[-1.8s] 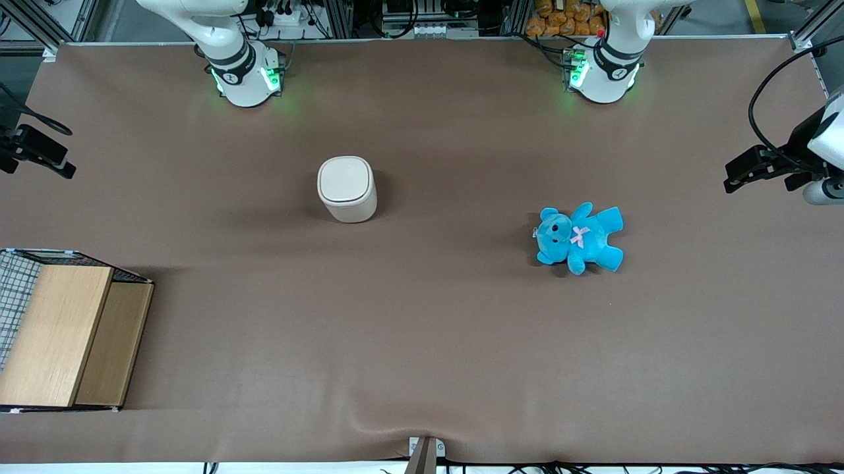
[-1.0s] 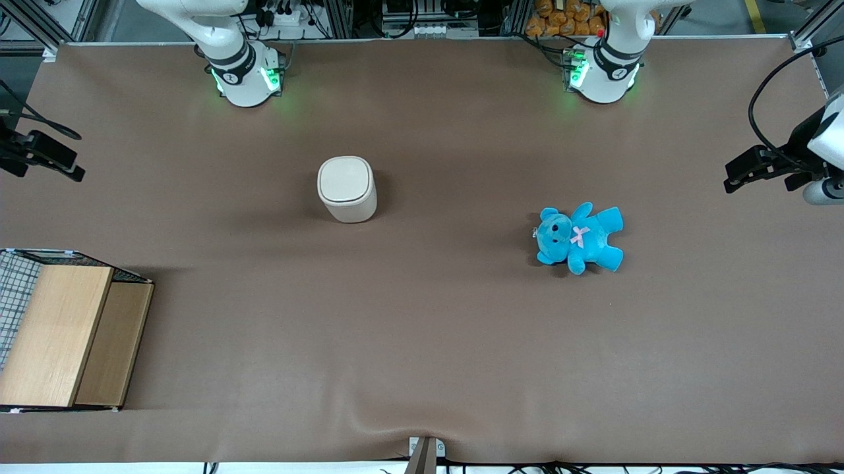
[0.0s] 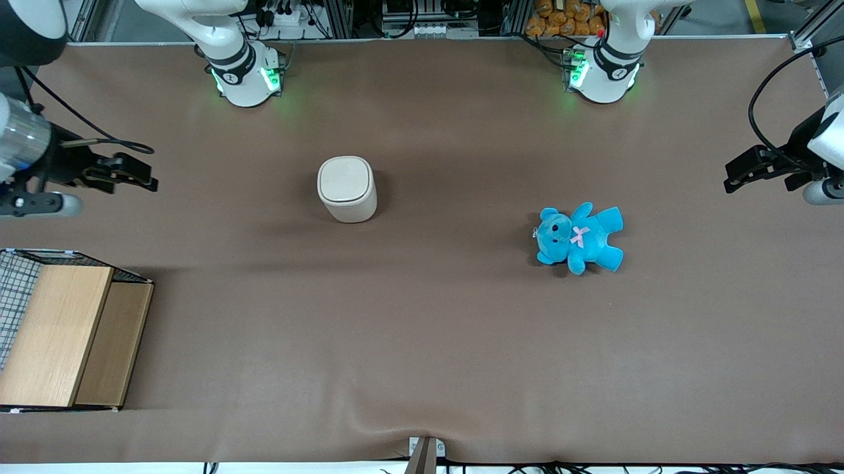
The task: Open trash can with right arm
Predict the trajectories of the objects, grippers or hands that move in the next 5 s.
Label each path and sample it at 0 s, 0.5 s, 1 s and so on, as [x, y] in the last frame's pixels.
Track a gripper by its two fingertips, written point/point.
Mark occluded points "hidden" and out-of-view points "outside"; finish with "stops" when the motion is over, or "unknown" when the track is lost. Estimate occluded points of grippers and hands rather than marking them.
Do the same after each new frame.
gripper: [111, 189]/[153, 186] [195, 187]/[200, 187] [251, 185]/[252, 185] [288, 179]/[288, 179] [308, 178]/[309, 177] [318, 176]/[319, 176] [328, 179]/[328, 179] [329, 180]/[329, 180] [329, 181]/[329, 181] [330, 175]/[331, 175] [348, 163]/[349, 163]

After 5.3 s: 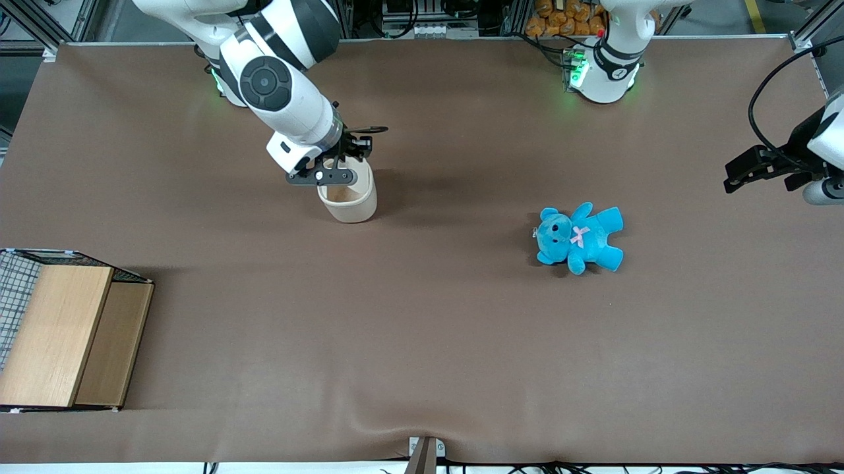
gripper: [345, 158]/[361, 157] [329, 152]/[370, 152] [268, 162]/[312, 168] [234, 169]/[277, 178] [154, 192]/[196, 199] [93, 179]/[141, 187] [65, 171]/[114, 176] [49, 174]/[101, 178] [40, 180]/[92, 184] [23, 182]/[75, 186] [24, 183]/[77, 186]

